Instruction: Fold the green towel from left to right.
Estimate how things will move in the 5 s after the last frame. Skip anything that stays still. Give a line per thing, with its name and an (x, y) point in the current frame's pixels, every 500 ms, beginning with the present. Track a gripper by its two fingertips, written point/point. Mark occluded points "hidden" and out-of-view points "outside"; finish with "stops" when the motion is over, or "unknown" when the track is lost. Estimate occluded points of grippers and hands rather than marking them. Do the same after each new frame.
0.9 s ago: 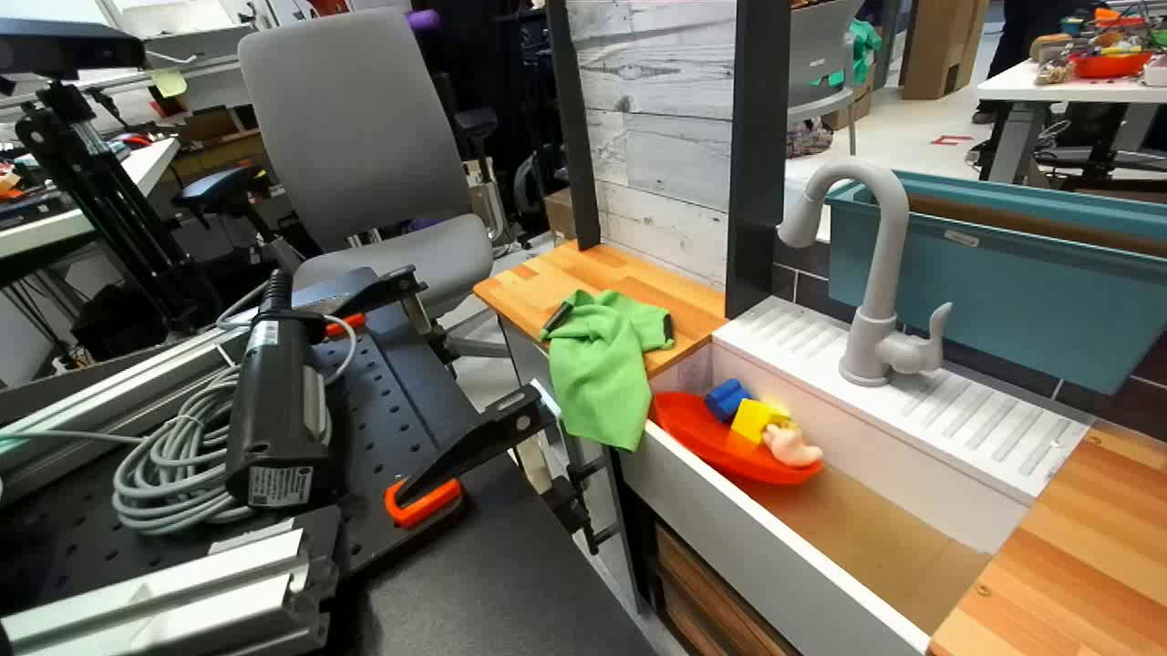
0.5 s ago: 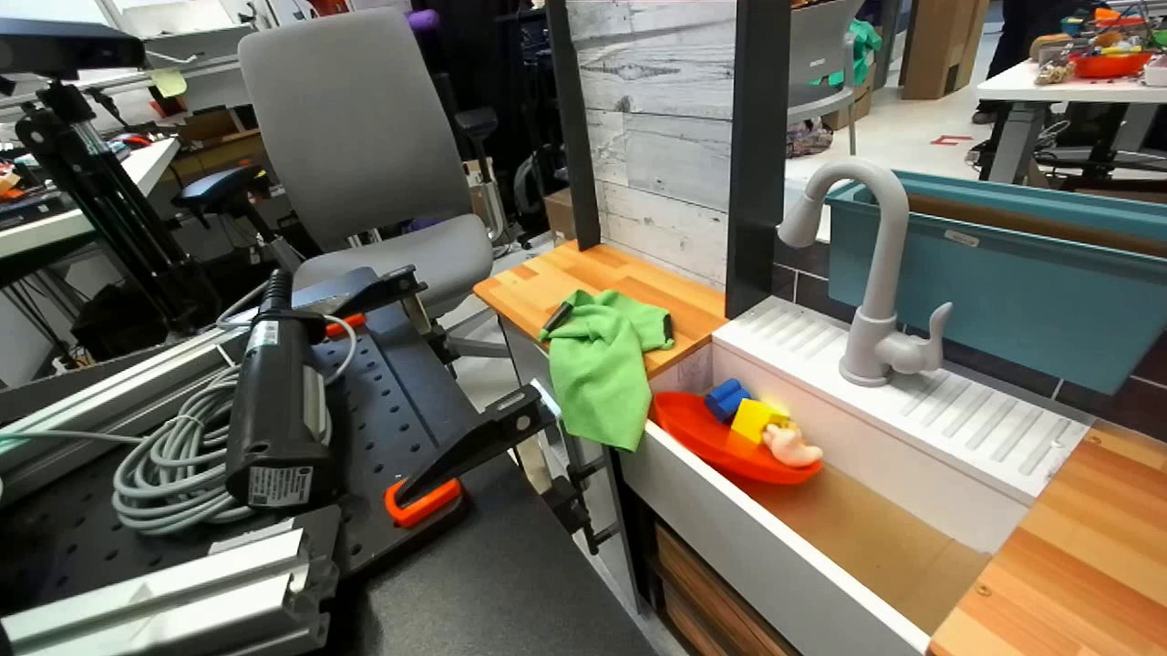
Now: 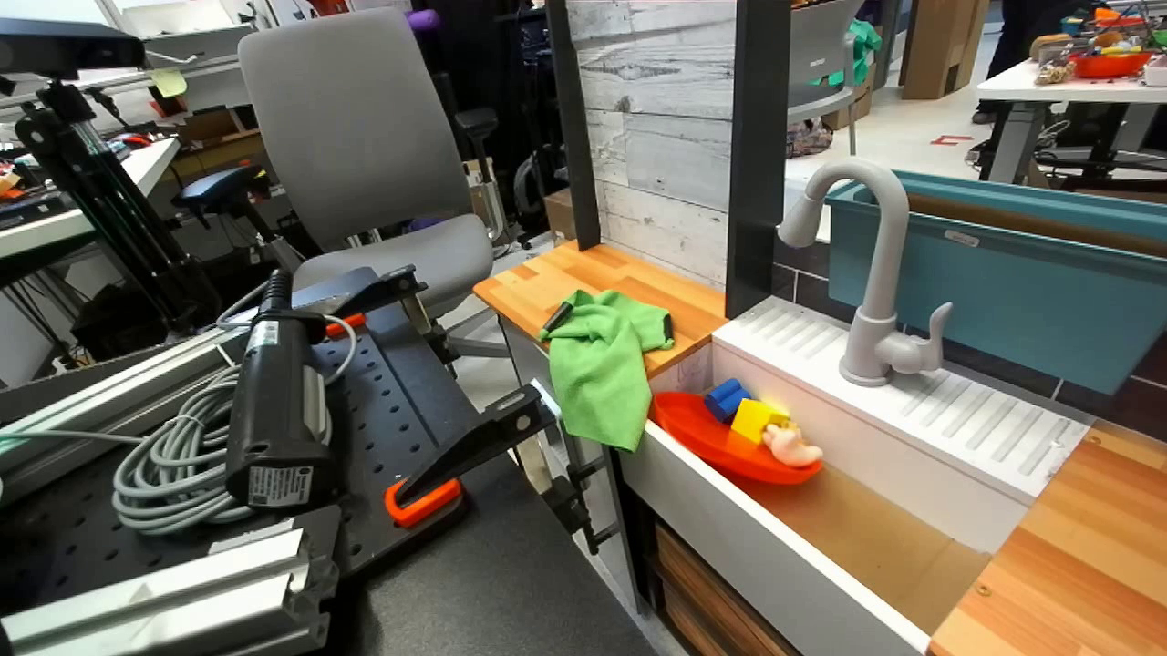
green towel: (604, 361) (604, 361) (604, 361) (604, 361) (604, 361) (604, 361) (604, 361) (604, 361) (603, 360) (600, 356) (561, 303)
gripper: outside outside outside (446, 126)/(448, 99) (473, 152)/(475, 125) (509, 233)/(506, 206) (543, 295)/(535, 267) (563, 316)/(552, 289) (563, 325)/(556, 313) (560, 301)/(559, 300) (537, 226)/(536, 226)

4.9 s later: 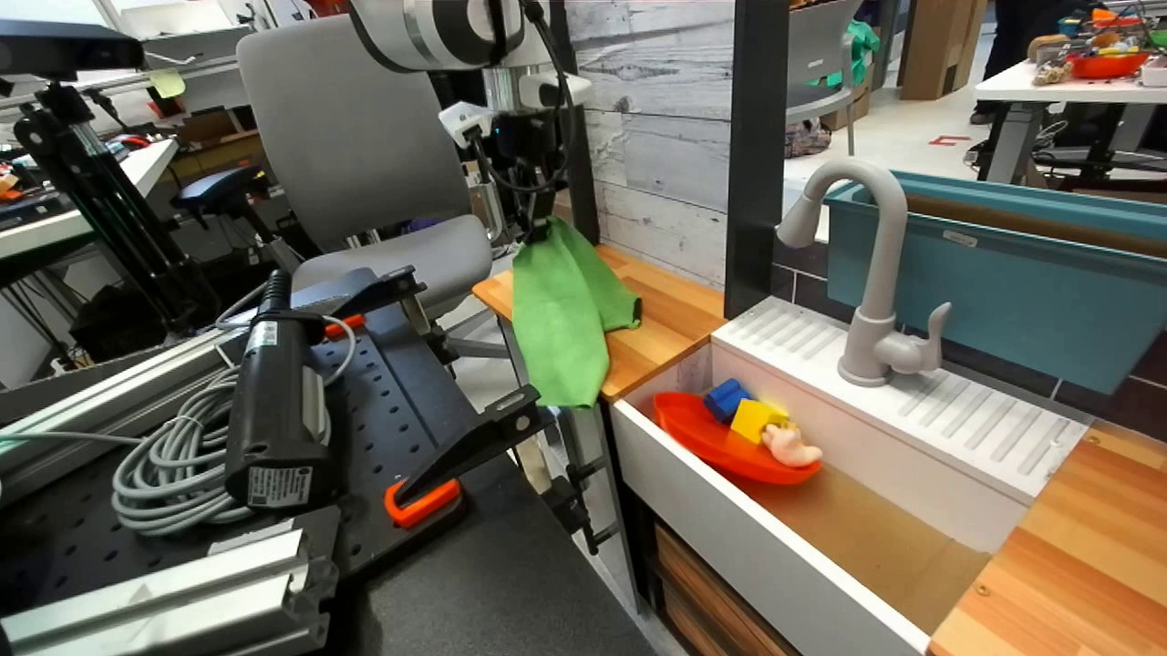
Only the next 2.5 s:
green towel: (567, 312) (527, 251) (532, 251) (537, 280) (535, 300) (530, 304)
gripper: (542, 239)/(541, 238) (510, 163)/(509, 163) (524, 176)/(524, 175) (551, 241)/(550, 240) (549, 328)/(548, 327) (559, 342)/(549, 328)

